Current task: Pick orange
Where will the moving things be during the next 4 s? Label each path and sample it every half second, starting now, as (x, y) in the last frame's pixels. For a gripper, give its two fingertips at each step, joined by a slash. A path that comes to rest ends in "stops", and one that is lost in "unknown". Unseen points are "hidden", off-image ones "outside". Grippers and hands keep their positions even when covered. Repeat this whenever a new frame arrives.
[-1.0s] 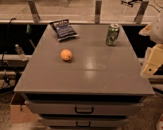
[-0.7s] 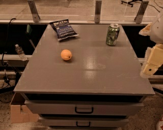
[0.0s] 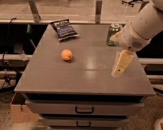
orange: (66, 55) (66, 55) (66, 55) (66, 55) (66, 55) (66, 55) (65, 55) (66, 55) (66, 50)
robot gripper: (114, 75)/(111, 39) (103, 74)/(101, 39) (92, 72)/(92, 39) (80, 71)/(84, 40) (69, 68)/(74, 39) (60, 65)/(67, 43) (58, 62)/(61, 51) (60, 60)/(63, 51) (61, 55)/(63, 46)

